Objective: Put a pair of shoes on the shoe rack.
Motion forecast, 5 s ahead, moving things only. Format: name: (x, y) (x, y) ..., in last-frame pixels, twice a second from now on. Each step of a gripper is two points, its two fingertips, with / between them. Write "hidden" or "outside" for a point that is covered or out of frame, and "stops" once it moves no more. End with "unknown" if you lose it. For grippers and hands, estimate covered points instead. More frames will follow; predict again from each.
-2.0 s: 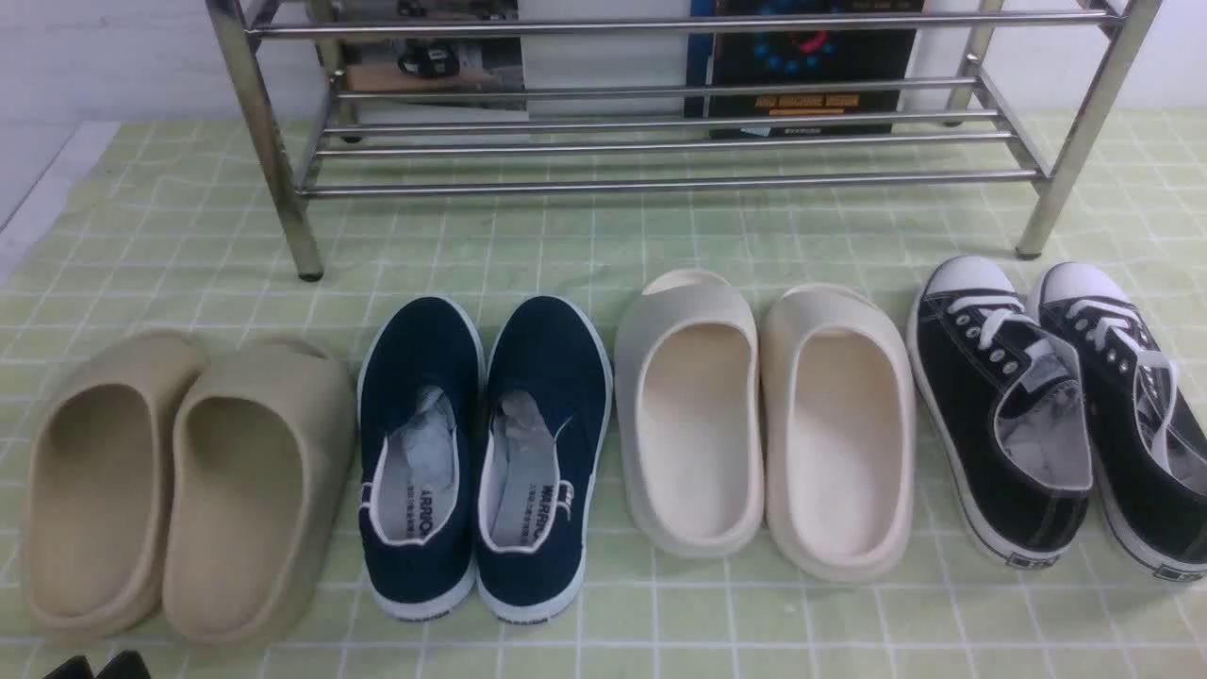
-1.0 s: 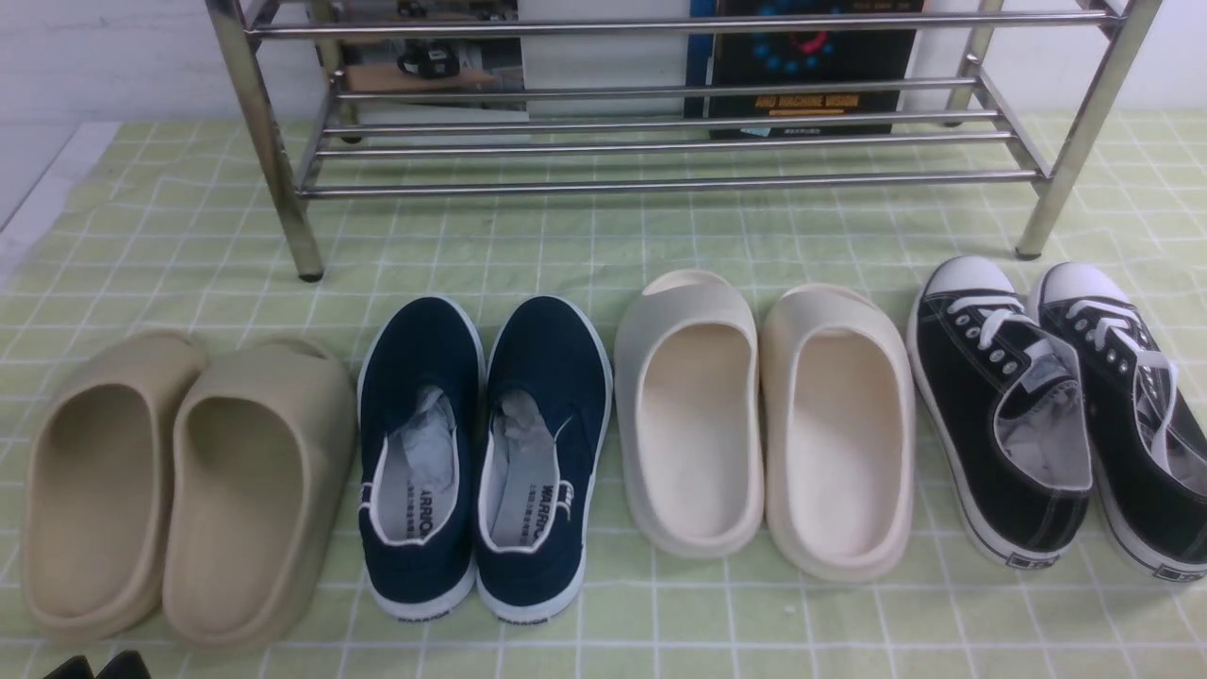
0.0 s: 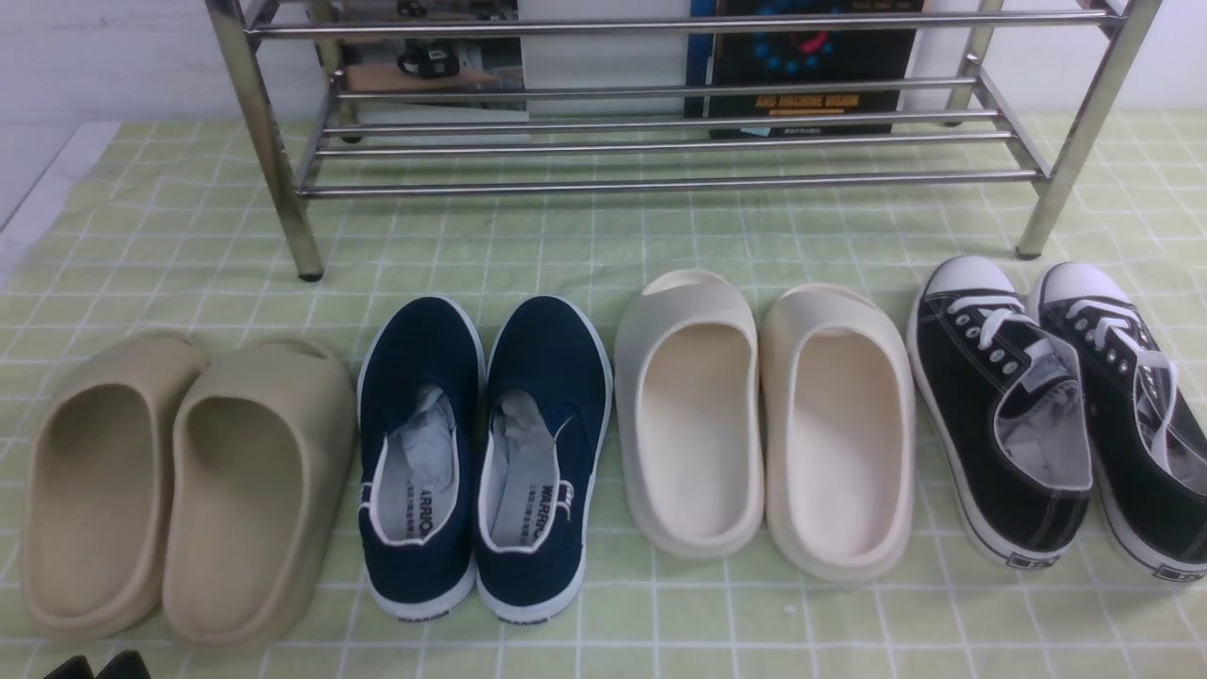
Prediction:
black lace-up sneaker: (1001, 411) (1001, 411) (1001, 411) (1001, 411) (1001, 411) (1011, 404) (1024, 232) (969, 196) (914, 159) (881, 138) (883, 138)
robot's right gripper: outside outside outside outside (974, 435)/(1048, 425) (972, 444)/(974, 444) (984, 288)/(985, 287) (885, 205)/(886, 205) (859, 179)/(861, 179) (823, 168)/(854, 166) (830, 119)/(894, 116)

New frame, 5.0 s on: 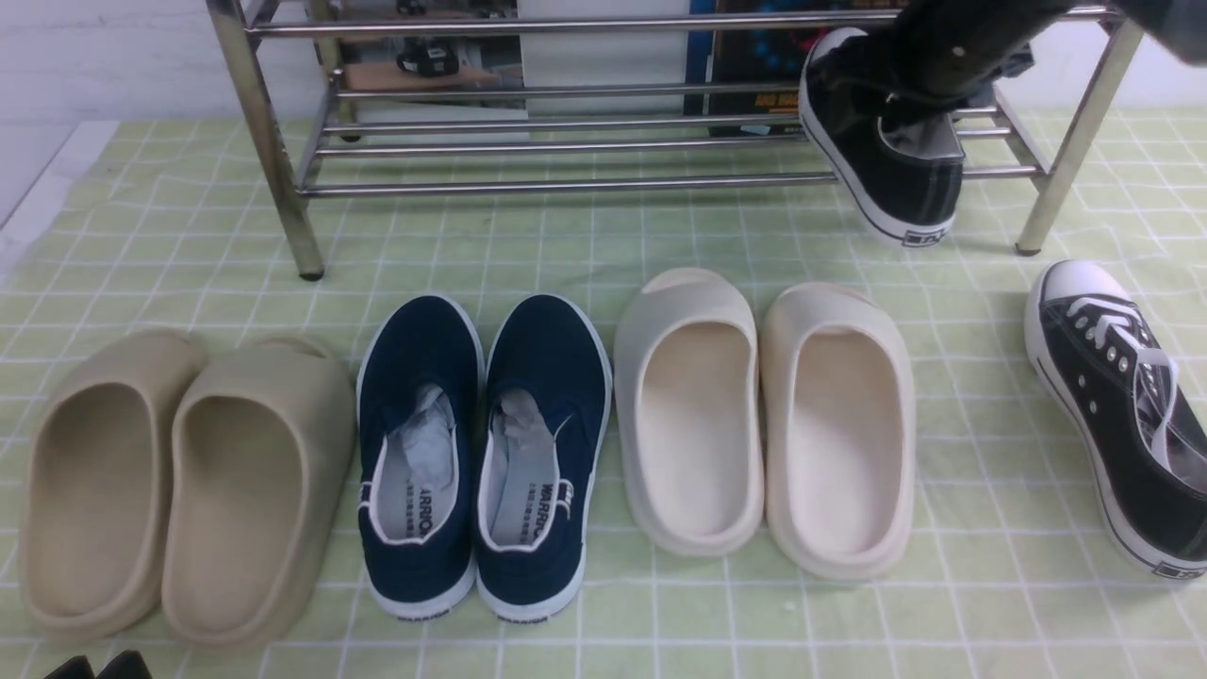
black lace-up sneaker: (1130, 419) (1130, 419) (1130, 419) (1127, 393) (1098, 277) (1023, 159) (999, 145) (990, 143) stops
robot's right gripper: (830, 119)/(894, 116) (1068, 210)/(1162, 191) (1107, 460)/(1179, 459) (1145, 443)/(1155, 442) (1126, 302)/(1135, 301) (1036, 185)/(1044, 184) (1000, 163)/(1008, 162) (978, 163)/(1020, 158) (1005, 123)/(1070, 112) (1155, 65)/(1155, 65) outside

